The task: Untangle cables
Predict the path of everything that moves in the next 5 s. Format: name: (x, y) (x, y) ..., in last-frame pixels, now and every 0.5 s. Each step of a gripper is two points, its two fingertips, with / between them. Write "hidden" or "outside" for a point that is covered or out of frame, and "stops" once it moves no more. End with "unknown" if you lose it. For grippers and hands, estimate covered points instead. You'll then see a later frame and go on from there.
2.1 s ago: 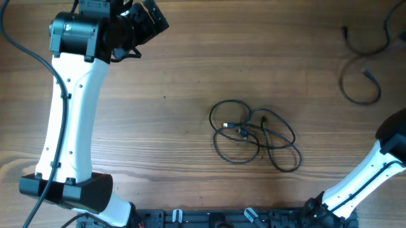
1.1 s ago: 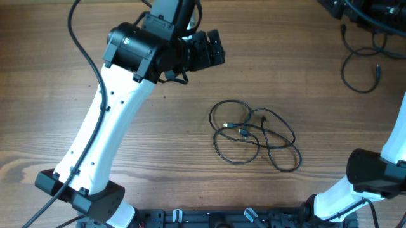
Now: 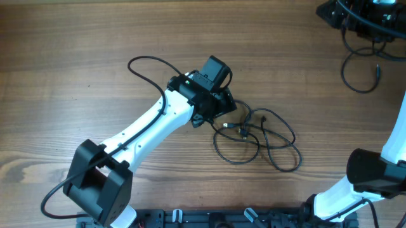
black USB cable: (263, 142) (263, 142) (263, 142) (263, 142) (263, 142) (261, 148) (235, 107) (218, 118) (213, 116) (209, 113) (205, 111)
black USB cable: (247, 125) (247, 125) (247, 125) (248, 125) (248, 125) (251, 129) (237, 65) (204, 44) (190, 44) (175, 44) (163, 44)
robot's left gripper: (206, 117)/(230, 106) (203, 129)/(220, 120) (215, 133)/(228, 126) (220, 135)/(229, 130) (210, 132)/(226, 125) (222, 133)/(222, 133) (219, 69)/(220, 69) (179, 36)/(179, 36) (177, 43)/(177, 42) (144, 32)/(145, 32) (130, 30)/(130, 29)
robot's right gripper: (317, 11)/(345, 21) (318, 12)/(347, 22) (318, 13)/(347, 24) (318, 13)/(347, 24) (318, 14)/(347, 24) (318, 14)/(347, 24) (318, 14)/(347, 24) (293, 28)/(320, 31) (260, 40)/(286, 36) (240, 48)/(263, 44) (192, 70)/(203, 70)

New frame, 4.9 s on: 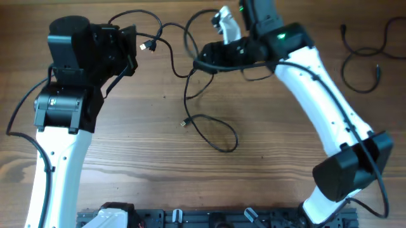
black USB cable: (205, 111) (203, 109) (203, 104) (203, 104) (205, 76) (249, 87) (248, 102) (222, 91) (218, 80) (218, 100) (214, 115)
black USB cable: (164, 44) (159, 42) (157, 40) (159, 41) (164, 41) (159, 67) (143, 68) (154, 67) (176, 69) (188, 60) (181, 54)
robot's left gripper: (133, 30)/(133, 30) (126, 29)/(126, 29) (127, 33)/(127, 32) (129, 35)/(129, 35) (119, 56)/(119, 56) (116, 75)/(116, 75) (87, 47)/(87, 47) (142, 49)/(142, 49) (155, 60)/(155, 59) (185, 42)/(185, 42) (163, 49)/(163, 49)
robot's right gripper: (195, 65)/(210, 63) (183, 77)/(191, 77) (183, 74)/(188, 74) (182, 71)/(182, 71) (216, 57)/(216, 57) (277, 53)/(277, 53) (270, 75)/(271, 75) (211, 62)/(211, 62) (202, 38)/(203, 38) (203, 38)/(203, 38) (219, 76)/(225, 76)

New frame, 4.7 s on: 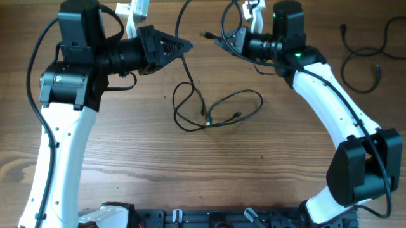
black USB cable: (216, 113) (213, 114) (211, 113) (210, 113) (210, 113) (210, 112) (212, 104) (214, 95) (261, 89) (342, 99) (359, 106)
black USB cable: (192, 54) (172, 82) (159, 126) (158, 127) (158, 126) (158, 125) (157, 124) (156, 123) (159, 114) (160, 109) (160, 108)
robot's left gripper: (188, 45)/(188, 44) (134, 69)/(134, 69) (124, 102)/(124, 102) (125, 98)/(125, 98) (125, 96)/(125, 96) (125, 95)/(125, 95) (125, 94)/(125, 94) (126, 91)/(126, 91) (134, 80)/(134, 80) (135, 73)/(135, 72) (135, 72)/(135, 72)
robot's right gripper: (217, 42)/(217, 42) (206, 93)/(214, 90) (209, 111)/(219, 106) (209, 130)/(217, 116) (210, 134)/(216, 118) (211, 129)/(213, 125) (213, 132)/(214, 132) (197, 92)/(197, 91) (224, 77)/(224, 77) (336, 55)/(336, 55) (373, 74)/(373, 75)

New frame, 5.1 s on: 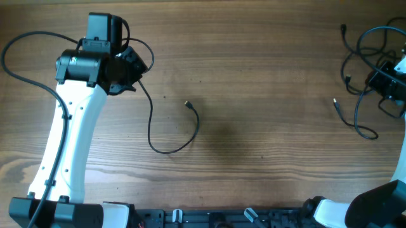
black USB cable: (359, 106) (344, 103) (335, 100) (338, 95) stops
black USB cable: (160, 108) (185, 86) (204, 86) (208, 114) (206, 111) (220, 100) (274, 83) (353, 98) (368, 106) stops
robot's left gripper: (135, 72)/(135, 72) (138, 69)/(138, 69) (199, 53)/(204, 50) (148, 89)/(173, 67) (107, 96)/(129, 70) (107, 96)/(129, 71) (106, 96)/(129, 71) (112, 94)/(135, 70) (125, 79)/(151, 59) (114, 54)/(145, 36) (114, 54)/(145, 36)
robot's right gripper: (372, 75)/(372, 75) (353, 58)/(379, 74) (302, 54)/(323, 53) (265, 67)/(285, 62) (198, 97)/(209, 95) (188, 109)/(188, 109) (367, 36)/(368, 36) outside outside (304, 65)/(337, 62) (290, 91)/(323, 92)

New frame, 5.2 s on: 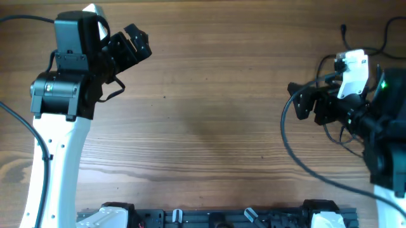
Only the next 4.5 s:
robot's left gripper: (114, 54)/(145, 36) (114, 54)/(145, 37) (114, 54)/(145, 37) (114, 54)/(145, 36) (113, 54)/(144, 37) (104, 87)/(136, 82) (108, 116)/(137, 113) (113, 123)/(141, 119) stops
robot's right gripper: (290, 85)/(325, 77) (283, 116)/(322, 98) (284, 120)/(320, 110) stops

